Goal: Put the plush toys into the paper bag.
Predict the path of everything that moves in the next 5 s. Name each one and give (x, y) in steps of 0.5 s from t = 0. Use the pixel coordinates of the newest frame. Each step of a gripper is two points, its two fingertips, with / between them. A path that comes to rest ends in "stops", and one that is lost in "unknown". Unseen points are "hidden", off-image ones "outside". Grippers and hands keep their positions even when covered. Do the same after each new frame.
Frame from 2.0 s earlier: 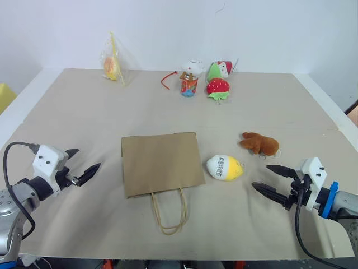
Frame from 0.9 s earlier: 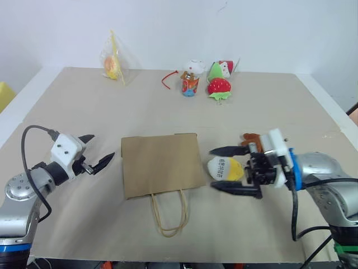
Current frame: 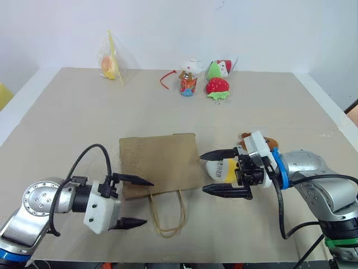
brown paper bag: (162, 164) (162, 164) (162, 164) (162, 164) (162, 164) (161, 164) (160, 143) (161, 138) (161, 139) stops
left gripper: (154, 185)/(148, 221) (165, 189)/(159, 226) (161, 190)/(154, 225) (165, 194)/(158, 225) (170, 200)/(163, 225) (170, 213)/(167, 218) (167, 163)/(166, 166) (171, 129)/(171, 132) (170, 122)/(171, 124) (169, 114)/(170, 116) (166, 105)/(167, 107)
right gripper: (199, 157)/(202, 189) (200, 157)/(201, 188) (202, 156)/(202, 187) (202, 156)/(203, 187) (203, 157)/(203, 188) (203, 158)/(203, 188) (205, 149)/(204, 179) (196, 156)/(195, 179) (184, 156)/(183, 173) (172, 155)/(171, 166) (163, 155)/(161, 161)

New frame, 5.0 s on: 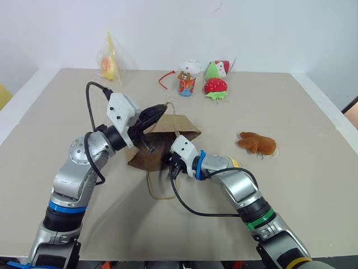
brown paper bag: (161, 142) (161, 139) (160, 137) (159, 135) (153, 132) (156, 137) (156, 136) (156, 135) stops
white and yellow plush toy: (224, 168) (224, 168) (224, 168) (224, 168) (224, 168) (224, 168) (224, 168) (223, 169) (220, 155) (174, 143) (156, 137)
left gripper: (166, 105)/(167, 107) (165, 92)/(167, 94) (165, 79)/(167, 82) (167, 73)/(169, 76) (149, 57)/(151, 60) (157, 86)/(159, 89) (160, 92)/(162, 94) (162, 98)/(164, 100) (163, 99)/(164, 101) (165, 96)/(166, 99) (167, 96)/(169, 98)
right gripper: (163, 155)/(161, 161) (162, 154)/(160, 160) (162, 154)/(160, 159) (161, 154)/(159, 159) (161, 154)/(159, 159) (166, 150)/(164, 154) (191, 154)/(187, 164) (215, 159)/(211, 174) (219, 150)/(216, 158) (172, 142)/(169, 147) (152, 132)/(148, 142)

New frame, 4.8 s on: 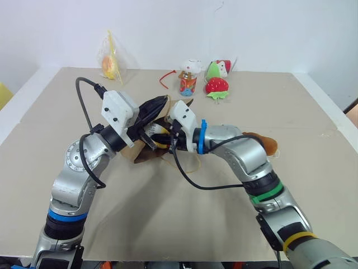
brown plush animal: (260, 144) (260, 144) (260, 144) (258, 144) (257, 145) (218, 144) (177, 135) (167, 131) (168, 133) (169, 133) (171, 132)
left gripper: (166, 96)/(168, 98) (168, 96)/(170, 98) (169, 98)/(171, 100) (171, 96)/(173, 99) (170, 93)/(172, 96) (172, 91)/(173, 93) (172, 90)/(174, 92) (171, 90)/(172, 93) stops
right gripper: (153, 133)/(150, 137) (151, 130)/(144, 149) (224, 119)/(213, 140) (250, 135)/(243, 145) (250, 138)/(246, 144) (214, 138)/(211, 143) (173, 129)/(170, 135) (170, 125)/(164, 140) (196, 134)/(188, 155) (201, 150)/(195, 166) (199, 157)/(195, 163)

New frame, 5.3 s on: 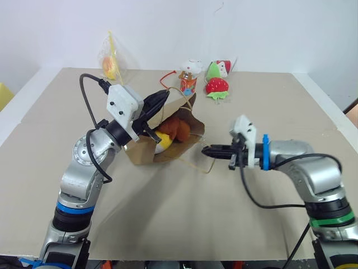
brown paper bag: (164, 132) (189, 143) (186, 140) (184, 138) (183, 138) (184, 138) (184, 138) (183, 138) (184, 138) (183, 139) (183, 143)
white and yellow plush toy: (159, 142) (192, 152) (189, 148) (185, 147) (184, 147) (185, 147) hidden hidden hidden hidden hidden
brown plush animal: (174, 129) (202, 136) (197, 133) (193, 133) (192, 132) (193, 133) (191, 133) (191, 133) hidden hidden hidden
left gripper: (168, 90)/(169, 92) (170, 85)/(172, 87) (169, 89)/(171, 92) (164, 95)/(167, 101) (148, 108)/(160, 127) (145, 122)/(159, 149) (149, 130)/(164, 156) (151, 131)/(168, 153) (156, 130)/(170, 147) (160, 135)/(164, 140) (157, 137)/(159, 140)
right gripper: (203, 149)/(201, 151) (227, 117)/(226, 120) (225, 101)/(220, 113) (221, 90)/(213, 111) (199, 145)/(198, 160) (182, 164)/(180, 169) (169, 153)/(167, 158) (168, 150)/(167, 154) (169, 150)/(167, 154) (180, 141)/(177, 151) (216, 112)/(212, 133)

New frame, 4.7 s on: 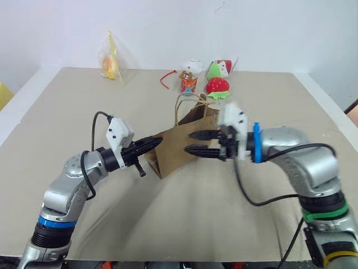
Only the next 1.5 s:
brown paper bag: (183, 140) (183, 145) (191, 158) (192, 174)
left gripper: (161, 137)/(163, 139) (155, 138)/(157, 141) (166, 146)/(168, 150) (158, 158)/(160, 161)
right gripper: (188, 135)/(184, 149) (235, 97)/(230, 122) (243, 99)/(240, 126) (248, 99)/(246, 126)

